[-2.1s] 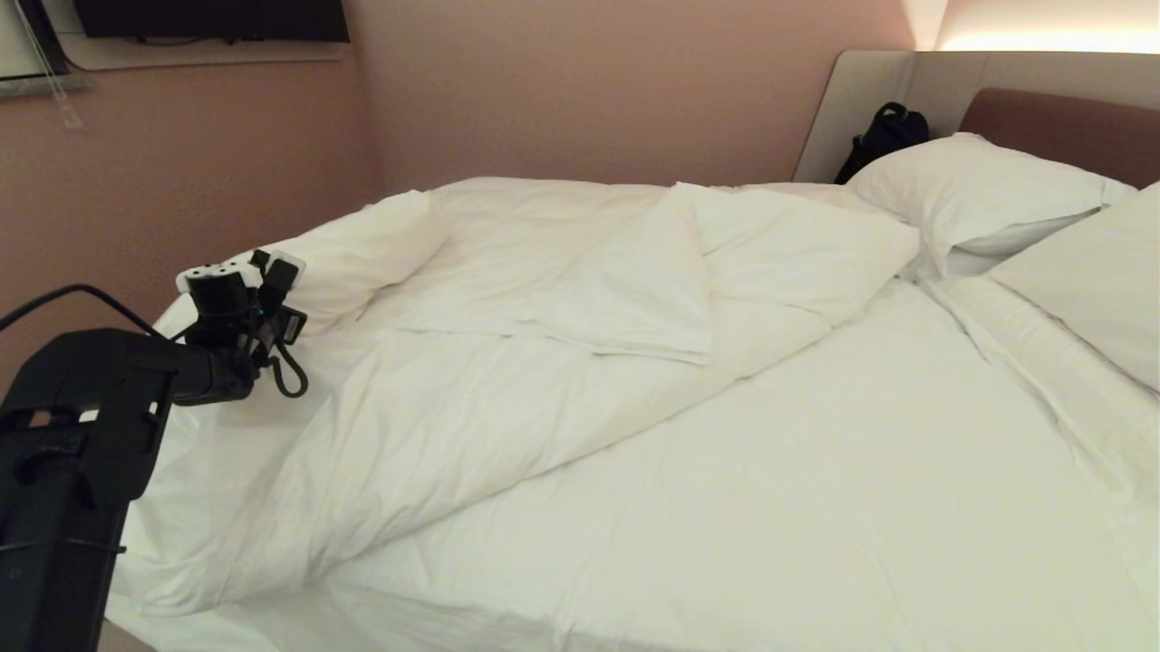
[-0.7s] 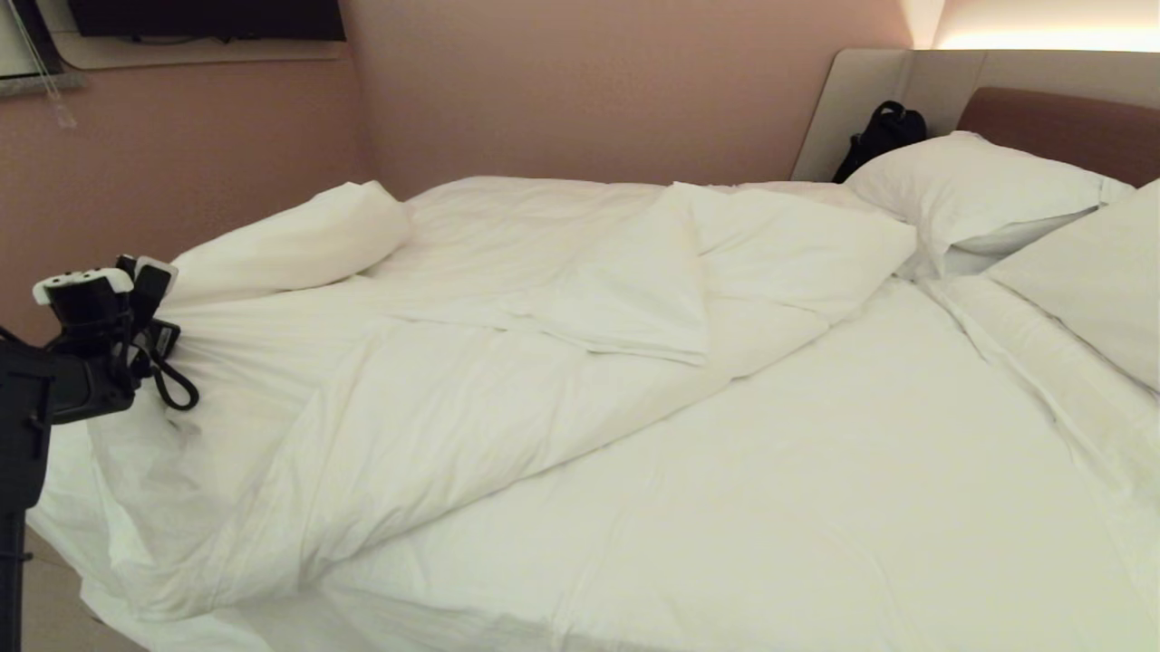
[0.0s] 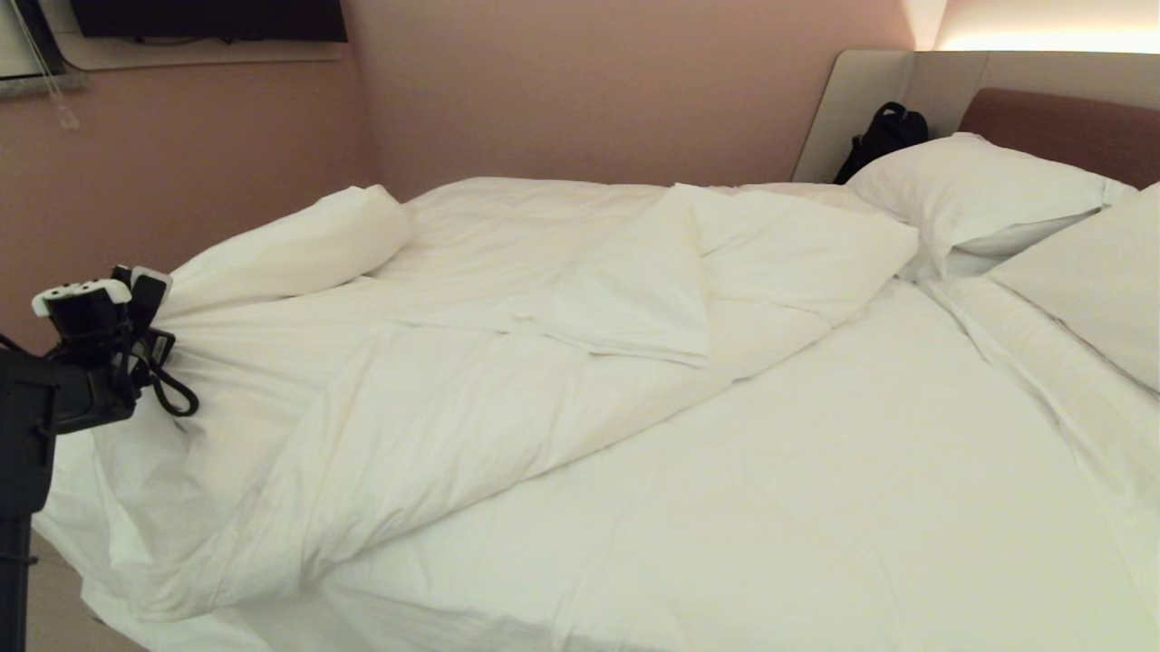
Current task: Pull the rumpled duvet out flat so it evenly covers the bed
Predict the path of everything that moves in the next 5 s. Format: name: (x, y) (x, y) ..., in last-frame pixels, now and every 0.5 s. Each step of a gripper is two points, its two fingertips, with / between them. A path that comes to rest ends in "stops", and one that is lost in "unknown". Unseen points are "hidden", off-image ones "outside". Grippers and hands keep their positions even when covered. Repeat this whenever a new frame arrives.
robot's left gripper: (74, 329)/(113, 337) (47, 276)/(127, 276) (50, 281)/(137, 257) (60, 343)/(113, 310) (149, 392)/(151, 391) (249, 368)/(251, 367) (278, 383)/(280, 382) (291, 390)/(293, 389) (287, 390)/(320, 372) (316, 392)/(361, 370) (340, 391)/(388, 371)

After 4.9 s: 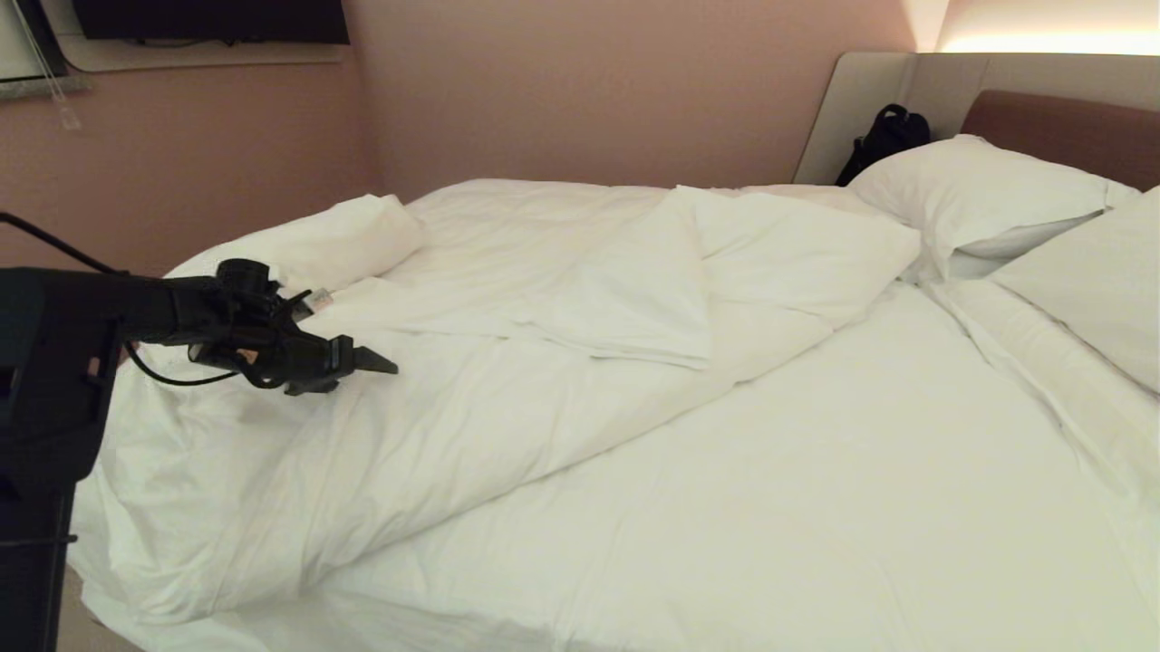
white duvet: (453, 353) (453, 353) (453, 353) (453, 353) (453, 354) (453, 356) (454, 359) (457, 366) (462, 378) (466, 388) (467, 393)
robot's left gripper: (335, 391)/(383, 371) (342, 384)/(391, 363) (335, 383)/(385, 362) (344, 378)/(361, 371) (349, 374)/(350, 374) (345, 356)/(347, 356) (346, 353)/(348, 352) (367, 409)/(369, 408) (370, 525)/(371, 525) (361, 648)/(362, 649) outside

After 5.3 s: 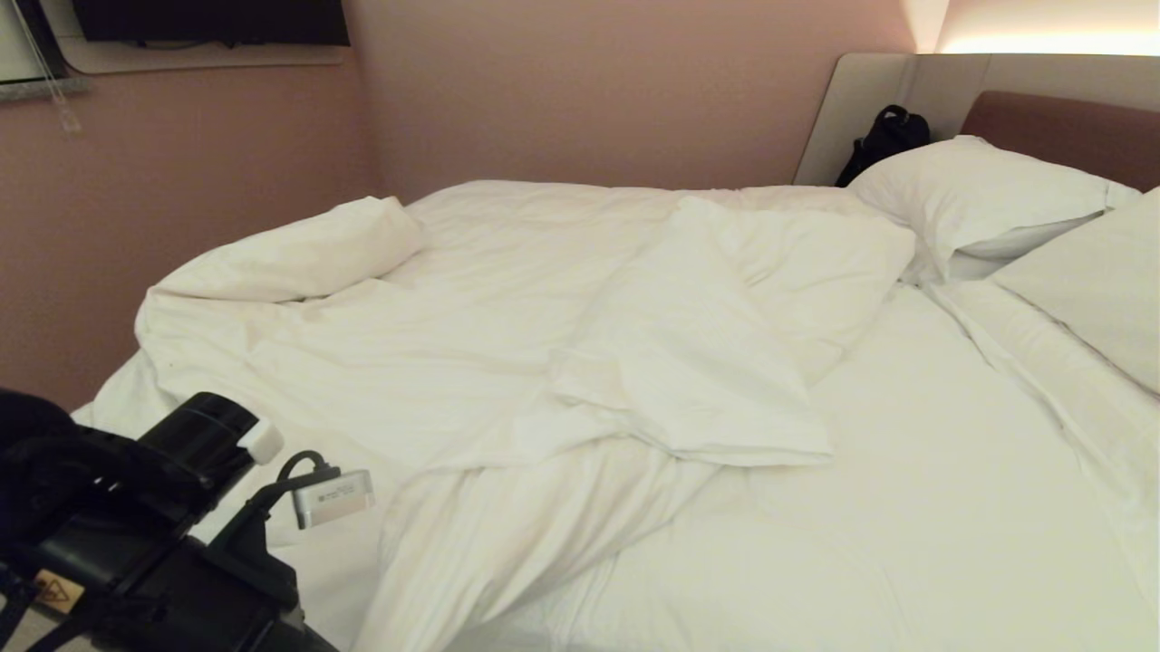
robot's left gripper: outside (340, 564)/(372, 598) (358, 399)/(388, 394) (426, 370)/(428, 370) (493, 368)/(495, 368) (506, 388)/(508, 389) (522, 392)/(524, 394) (535, 416)/(537, 418) (544, 430)/(545, 433) (556, 397)/(572, 448) (570, 385)/(590, 458)

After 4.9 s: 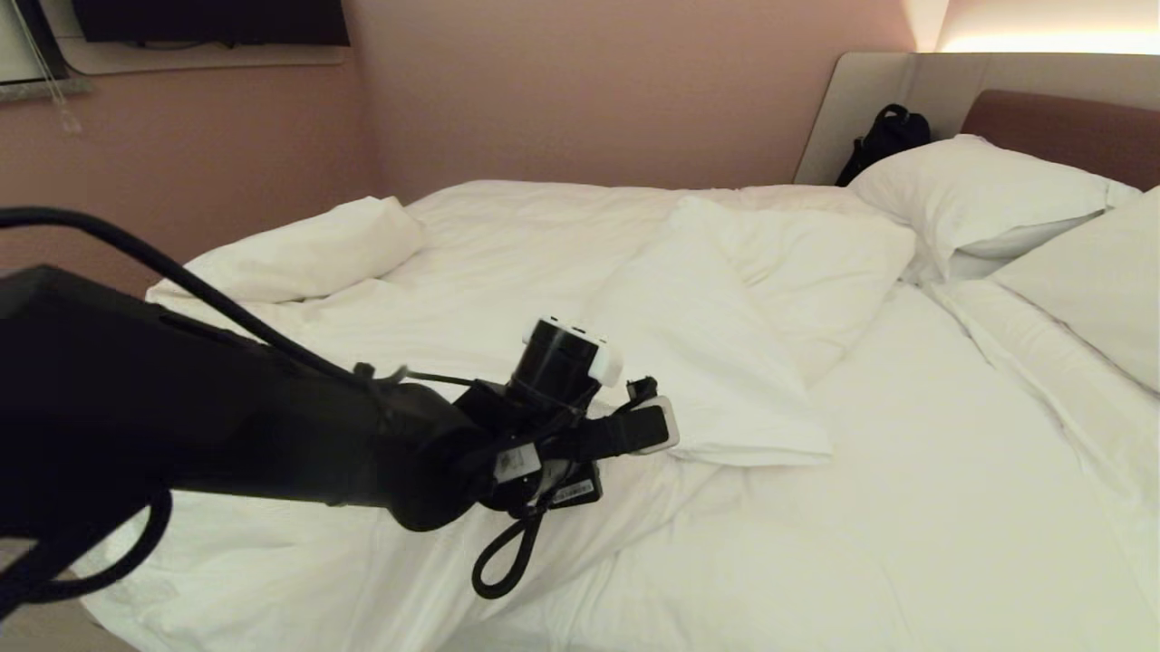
white duvet: (468, 395) (468, 395) (468, 395) (468, 395) (468, 395) (468, 395) (468, 395) (468, 395) (469, 395) (480, 399) (505, 412)
robot's left gripper: (566, 392)/(584, 463) (572, 374)/(592, 453) (573, 364)/(596, 453) (574, 354)/(600, 442) (565, 353)/(589, 437) (561, 342)/(588, 419) (564, 344)/(591, 417) (577, 371)/(581, 381) (604, 363)/(606, 367) (661, 369)/(663, 372) (761, 403)/(764, 407)

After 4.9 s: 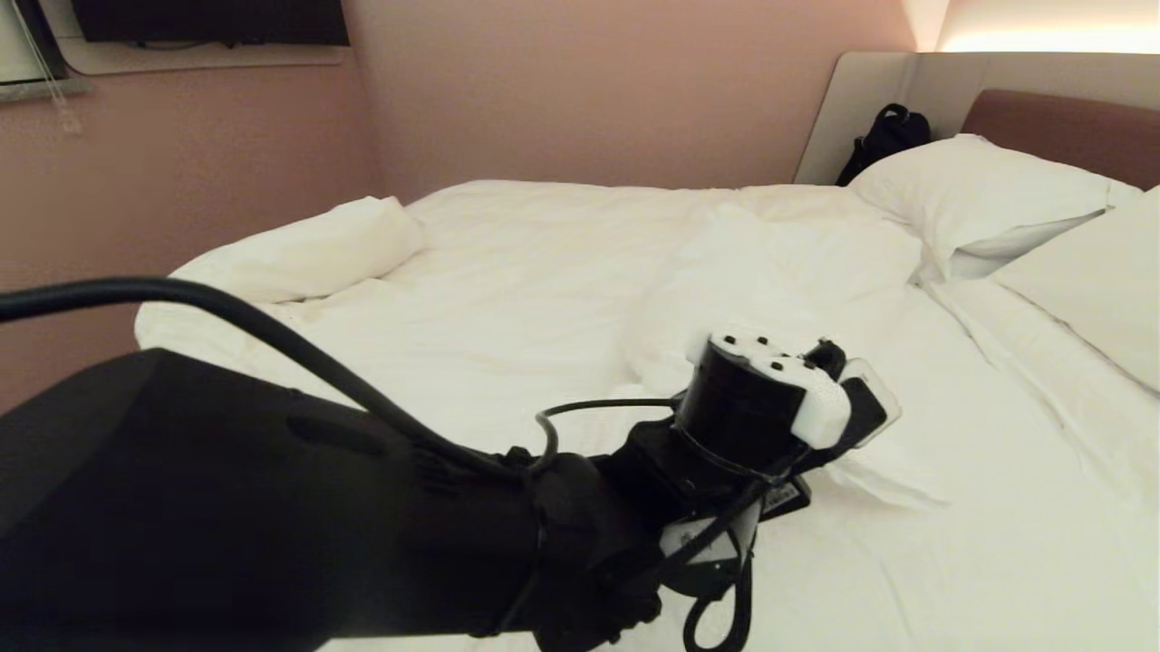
white duvet: (502, 411) (524, 420) (529, 422) stops
robot's left gripper: (747, 399)/(750, 403) (824, 432)/(828, 437) (829, 515)/(834, 519) (822, 540)/(832, 550) (780, 528)/(847, 592) (714, 546)/(820, 622) (583, 466)/(701, 512) (361, 394)/(484, 406) (152, 419)/(293, 423) outside/(152, 453) outside

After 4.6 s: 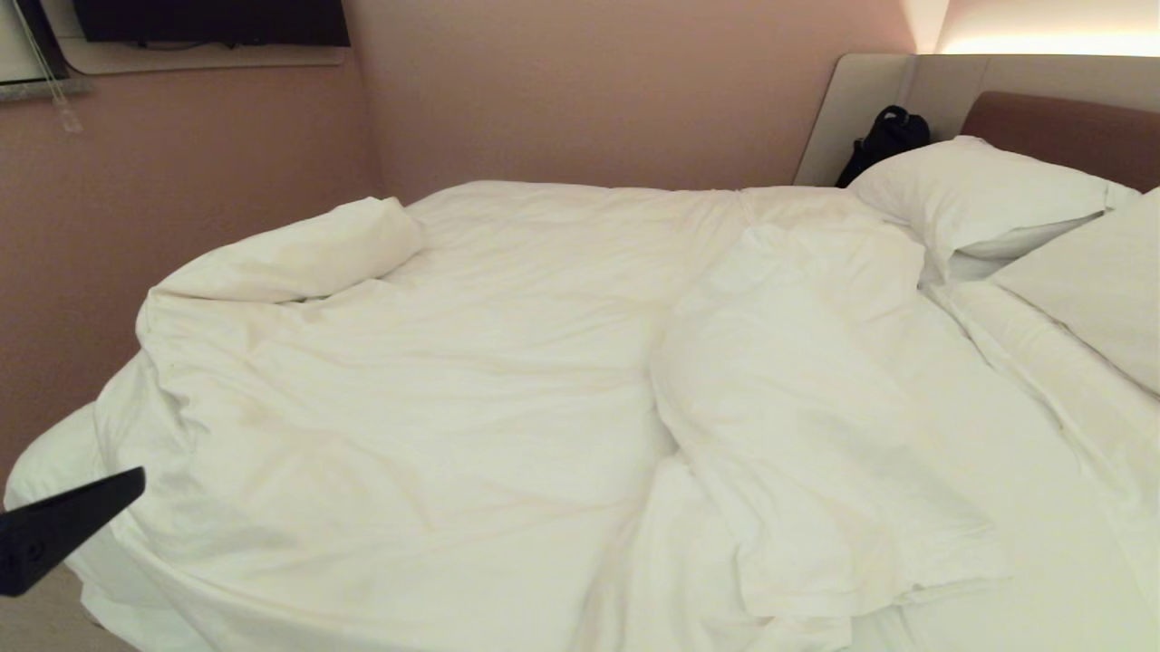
robot's left gripper: outside/(128, 467) outside outside outside outside outside outside outside stops

